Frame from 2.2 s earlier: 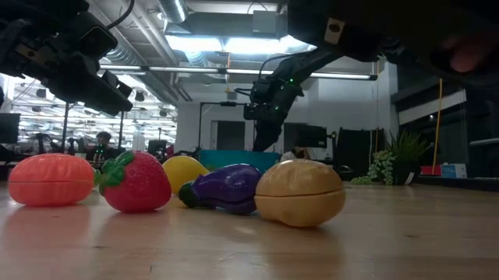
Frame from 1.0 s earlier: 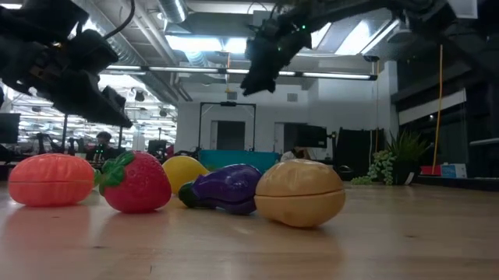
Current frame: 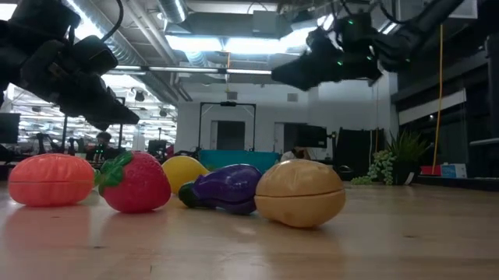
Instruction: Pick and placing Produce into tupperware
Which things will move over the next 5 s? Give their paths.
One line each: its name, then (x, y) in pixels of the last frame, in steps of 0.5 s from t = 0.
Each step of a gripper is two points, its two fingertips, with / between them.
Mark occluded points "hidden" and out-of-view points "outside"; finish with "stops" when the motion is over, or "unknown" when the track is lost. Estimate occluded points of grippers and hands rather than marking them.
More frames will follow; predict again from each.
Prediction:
robot's left gripper: (139, 121)/(139, 121) (145, 110)/(145, 109) (146, 111)/(144, 108) (152, 115)/(152, 109) (153, 119)/(153, 110) (141, 107)/(133, 103) (119, 100)/(101, 91) (99, 133)/(69, 127) (90, 159)/(58, 159) (97, 169)/(70, 171) (83, 184)/(55, 181)
robot's right gripper: (272, 75)/(272, 79) (280, 87)/(279, 90) (280, 87)/(279, 90) (280, 87)/(279, 90) (280, 87)/(279, 90) (280, 90)/(279, 94) (281, 92)/(279, 97) (281, 96)/(279, 101) (283, 105)/(281, 110) stops

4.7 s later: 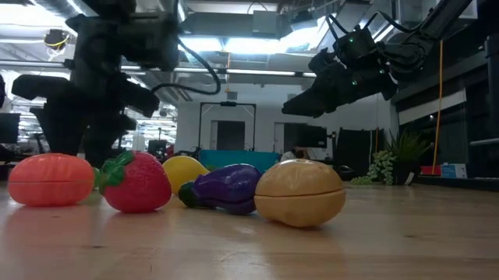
green toy pea pod: (93, 180) (93, 180) (93, 180) (93, 180) (98, 140) (121, 90) (133, 54) (136, 53) (137, 50) (154, 62) (191, 75)
robot's left gripper: (91, 175)/(65, 174) (78, 189)/(50, 186) (72, 190)/(59, 190) (71, 187)/(59, 186) (92, 157)/(83, 154) (136, 93)/(132, 89) (141, 63)/(137, 58) (148, 59)/(144, 54) (147, 54)/(141, 47) (165, 74)/(164, 68) (199, 78)/(200, 74)
robot's right gripper: (284, 107)/(282, 112) (286, 110)/(283, 115) (286, 111)/(283, 116) (286, 111)/(283, 116) (286, 112)/(283, 116) (286, 112)/(283, 117) (288, 115)/(285, 120) stops

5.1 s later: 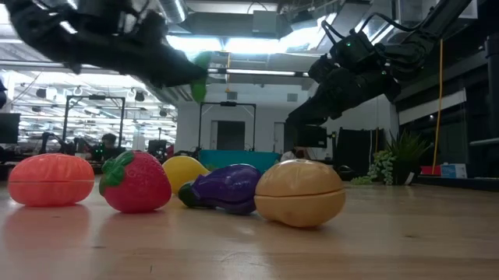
green toy pea pod: (200, 77) (215, 91) (225, 106) (226, 121) (226, 129) (227, 133) (226, 142) (228, 150) (227, 151) hidden hidden
robot's left gripper: (207, 80)/(209, 77) (220, 94)/(225, 93) (224, 111)/(229, 111) (227, 119)/(231, 120) (224, 132)/(227, 133) (224, 132)/(227, 134) (226, 142)/(228, 143) (226, 152)/(228, 153) (226, 155)/(227, 157) (223, 164)/(224, 165) (223, 161)/(224, 163)

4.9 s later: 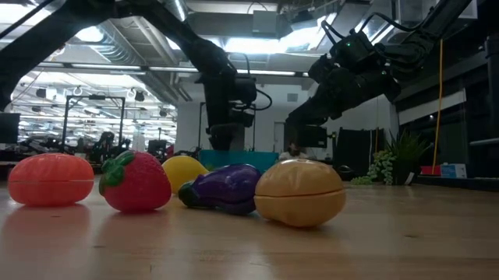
robot's left gripper: (223, 162)/(225, 165) (233, 129)/(236, 127) (220, 83)/(221, 77) (180, 87)/(177, 79) (162, 107)/(156, 99) (168, 112)/(171, 105) (188, 136)/(196, 133) (207, 148)/(218, 147) (211, 158)/(223, 160) (207, 162)/(218, 163) (211, 174)/(222, 175)

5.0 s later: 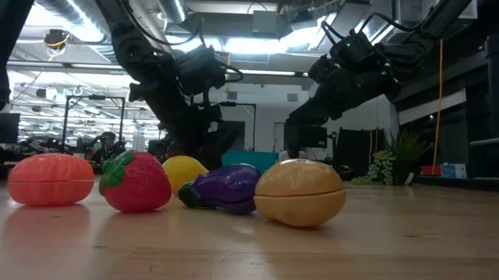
robot's left gripper: (211, 174)/(222, 175) (218, 171)/(223, 171) (212, 179)/(213, 179) (222, 181)/(225, 181) (219, 178)/(231, 178) (217, 177)/(232, 179) (231, 167)/(237, 177) (229, 162)/(232, 174) (233, 161)/(234, 172) (231, 163)/(232, 172) (230, 167)/(231, 175)

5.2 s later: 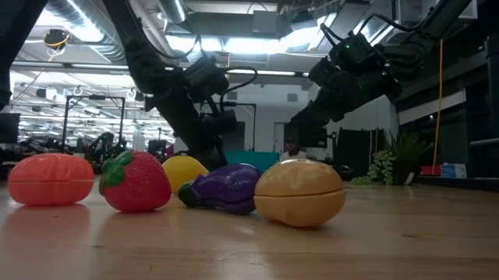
small red toy strawberry: hidden hidden hidden hidden hidden (210, 90) (191, 69) (191, 75) (202, 86) (222, 89) (235, 100)
robot's left gripper: (229, 174)/(229, 183) (228, 174)/(229, 182) (225, 176)/(225, 180) (223, 177)/(223, 177) (241, 140)/(241, 140) (228, 76)/(228, 76) (213, 58)/(213, 58) (204, 65)/(204, 65) (212, 72)/(212, 72) (235, 77)/(235, 77) (251, 93)/(251, 93)

